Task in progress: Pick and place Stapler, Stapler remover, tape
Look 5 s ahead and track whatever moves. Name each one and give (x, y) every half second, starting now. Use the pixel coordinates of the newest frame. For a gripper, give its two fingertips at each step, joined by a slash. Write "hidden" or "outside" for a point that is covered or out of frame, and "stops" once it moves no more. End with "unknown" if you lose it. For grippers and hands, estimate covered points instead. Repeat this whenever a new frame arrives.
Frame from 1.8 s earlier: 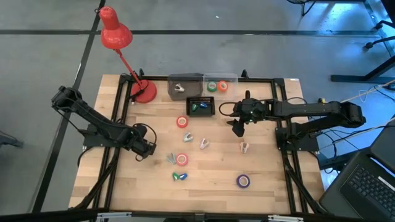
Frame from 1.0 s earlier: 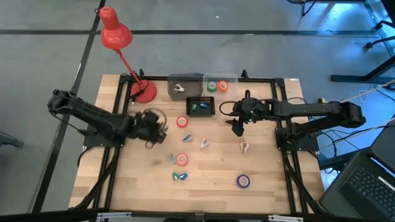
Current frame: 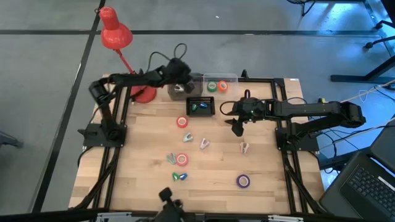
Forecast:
green mini stapler: (175, 176) (175, 176) (175, 176) (175, 176) (175, 176) (175, 176) (175, 176) (176, 176) (177, 176) (189, 137) (191, 93)
robot's left gripper: (192, 78)/(192, 78) (193, 81)/(193, 81) (186, 80)/(189, 85) (184, 104)/(186, 109) (179, 137)/(180, 142) (177, 163)/(174, 169) (176, 171)/(172, 176) (176, 173)/(173, 177) (174, 174)/(173, 176) (187, 133)/(187, 134) (189, 93)/(190, 94)

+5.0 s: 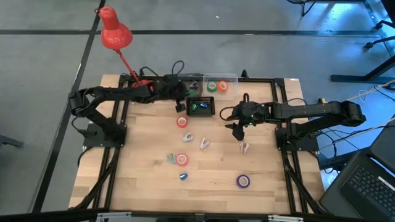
green mini stapler: (191, 93) (197, 103) hidden hidden hidden hidden (199, 105) stops
red tape roll: (182, 121) (182, 121) (182, 121) (182, 121) (182, 121) (182, 121) (182, 121) (182, 121) (182, 121) (184, 121) (190, 117)
robot's left gripper: (189, 93)/(190, 94) (193, 103)/(193, 104) (200, 106)/(200, 108) (197, 107)/(197, 108) (197, 101)/(195, 107) (197, 105)/(197, 113) (179, 113)/(180, 120) (183, 111)/(184, 116) (181, 113)/(182, 119) (177, 118)/(177, 119) (200, 108)/(200, 109)

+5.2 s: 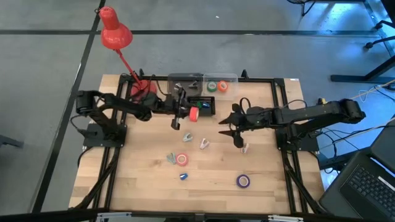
red tape roll: (194, 114) (207, 111) (210, 111) (210, 111) (210, 113) (213, 112) (221, 102) (230, 84) (225, 83) (227, 84) (228, 85)
robot's left gripper: (198, 108)/(198, 109) (211, 105)/(211, 107) (214, 107)/(214, 109) (214, 107)/(214, 108) (214, 109)/(214, 110) (217, 107)/(217, 108) (215, 99)/(216, 107) (205, 97)/(207, 108) (202, 101)/(204, 112) stops
robot's right gripper: (219, 132)/(219, 124) (214, 130)/(214, 120) (211, 128)/(212, 118) (210, 123)/(212, 114) (210, 122)/(211, 113) (209, 119)/(210, 116) (222, 103)/(222, 101) (229, 88)/(229, 87) (225, 87)/(225, 86) (228, 89)/(228, 88) (226, 91)/(230, 85)

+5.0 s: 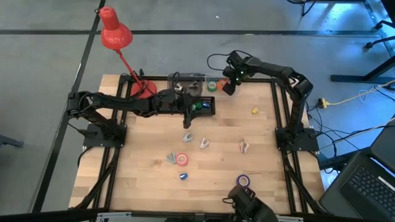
robot's left gripper: (202, 102)/(204, 113) (196, 103)/(198, 114) (182, 113)/(184, 124) (181, 115)/(183, 126) (183, 110)/(185, 121) stops
robot's right gripper: (226, 91)/(231, 85) (228, 93)/(231, 86) (241, 124)/(244, 118) (247, 112)/(253, 107) (251, 110)/(259, 109) (253, 113)/(261, 112) (254, 111)/(259, 110) (257, 110)/(259, 110) (227, 110)/(228, 109) (208, 106)/(209, 105) (206, 107)/(206, 106)

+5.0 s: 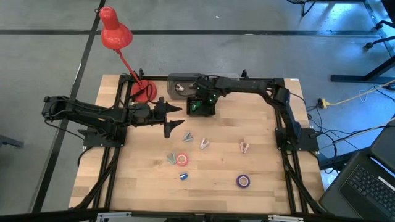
pale blue-gray staple remover: (188, 138) (188, 138) (188, 138) (188, 138) (188, 138) (188, 138) (188, 137) (189, 120) (186, 96) hidden hidden
robot's left gripper: (182, 109)/(185, 120) (182, 109)/(185, 120) (182, 111)/(184, 121) (182, 121)/(184, 131) (183, 123)/(187, 132) (185, 127)/(188, 135) (190, 133)/(190, 133) (190, 117)/(190, 117) (184, 82)/(184, 82) stops
robot's right gripper: (205, 107)/(206, 106) (205, 111)/(208, 106) (203, 108)/(208, 97) (230, 120)/(237, 109) (237, 121)/(245, 111) (238, 119)/(246, 110) stops

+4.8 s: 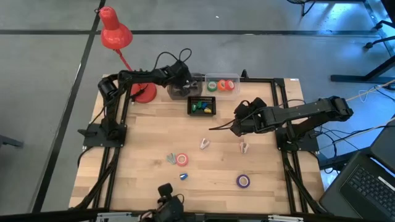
pink tape roll: (181, 159) (181, 159) (181, 159) (181, 159) (181, 159) (181, 159) (182, 158) (192, 143) (200, 129) (201, 123) (201, 122)
robot's left gripper: (185, 81)/(185, 81) (183, 84)/(185, 87) (187, 87)/(189, 93) (188, 125)/(188, 133) (181, 144)/(181, 151) (179, 150)/(180, 155) (183, 154)/(183, 156) (193, 138)/(193, 140) (206, 122)/(205, 123) (205, 116)/(205, 118) (205, 116)/(205, 118)
robot's right gripper: (236, 116)/(245, 107) (236, 116)/(245, 107) (237, 117)/(246, 107) (238, 123)/(245, 113) (233, 131)/(239, 120) (232, 131)/(238, 119) (232, 131)/(238, 120) (231, 131)/(238, 120) (227, 132)/(232, 120) (212, 137)/(215, 124) (203, 135)/(206, 122)

